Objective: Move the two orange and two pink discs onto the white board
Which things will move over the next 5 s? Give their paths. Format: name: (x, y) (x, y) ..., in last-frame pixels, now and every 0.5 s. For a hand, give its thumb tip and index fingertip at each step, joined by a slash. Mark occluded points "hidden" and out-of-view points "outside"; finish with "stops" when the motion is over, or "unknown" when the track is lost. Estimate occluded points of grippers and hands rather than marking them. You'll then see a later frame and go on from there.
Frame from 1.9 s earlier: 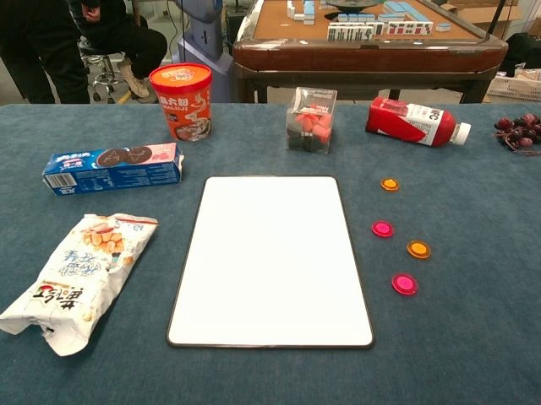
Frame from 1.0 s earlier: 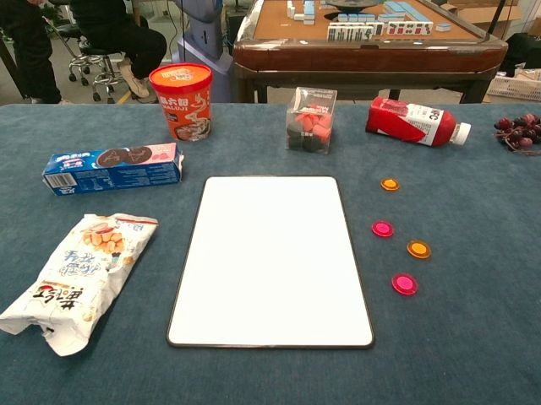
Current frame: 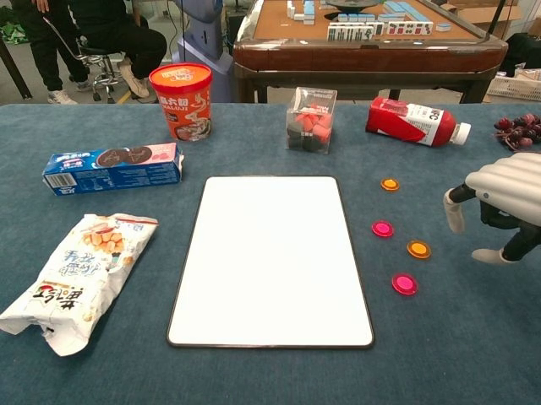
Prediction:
orange disc: (418, 249) (418, 249) (418, 249) (418, 249) (418, 248) (404, 245) (354, 264) (320, 280) (317, 289) stops
robot hand: (474, 254)/(458, 230) (451, 258)/(435, 233) (435, 256)/(419, 233) (429, 260)/(411, 238) (427, 259)/(410, 238) (411, 256)/(399, 234) (362, 277)/(347, 251) (332, 283)/(310, 252) (337, 230)/(310, 192) (375, 165)/(356, 137) (393, 161)/(380, 137)

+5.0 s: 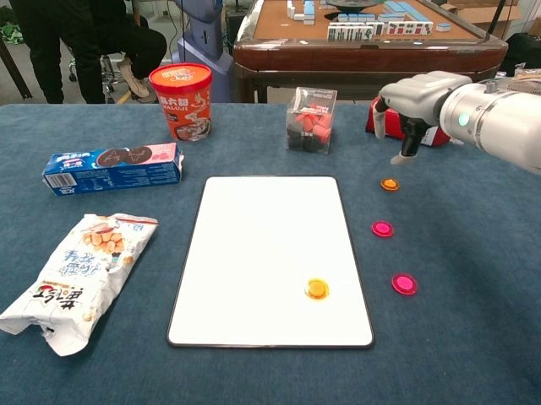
orange disc: (390, 184) (390, 184) (390, 184) (391, 183) (392, 183) (392, 183) (392, 185) (380, 184) (346, 205) (313, 252) (300, 275)
robot hand: (393, 161)/(380, 137) (393, 181)/(384, 159) (394, 186)/(385, 173) (390, 191)/(382, 175) (393, 188)/(387, 175) (396, 190)/(391, 175) (397, 192)/(392, 177) (385, 191)/(379, 177) (354, 213)/(344, 196) (324, 261)/(307, 241) (311, 285)/(293, 264)

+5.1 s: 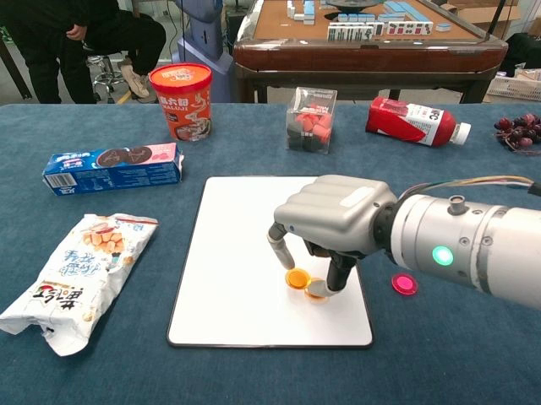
orange disc: (298, 278) (279, 286) (287, 298) stops
pink disc: (405, 283) (405, 283) (405, 283) (405, 283) (405, 283) (405, 283) (405, 283) (405, 283) (405, 283) (402, 275) (354, 230)
robot hand: (309, 288)/(291, 267) (292, 294)/(271, 274) (303, 284)/(270, 254) (348, 258)/(320, 231) (410, 260)/(379, 232) (434, 289)/(396, 257) (439, 306)/(400, 271) (424, 302)/(391, 272) (414, 294)/(394, 273) (412, 287)/(392, 265) (361, 242)/(347, 221)

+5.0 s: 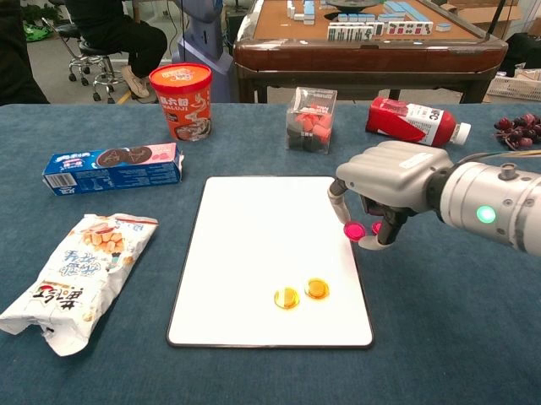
pink disc: (354, 230) (316, 221) (309, 228) stops
pink disc: (383, 229) (383, 229) (383, 229) (383, 229) (383, 229) (383, 229) (383, 229) (385, 231) (362, 220) (318, 231) (300, 226)
robot hand: (361, 242)/(347, 221) (324, 231)/(309, 212) (334, 225)/(309, 192) (375, 200)/(352, 170) (402, 224)/(385, 200) (402, 241)/(382, 215) (396, 240)/(378, 217) (392, 241)/(378, 223) (368, 232)/(357, 212) (325, 244)/(313, 222) (306, 238)/(295, 216)

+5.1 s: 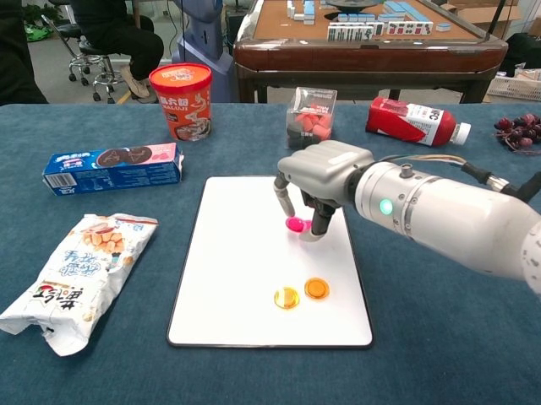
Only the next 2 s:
pink disc: (296, 224) (292, 235) stops
robot hand: (302, 236)/(292, 215) (298, 240)/(278, 210) (323, 217)/(300, 183) (419, 170)/(405, 141) (509, 146)/(499, 115)

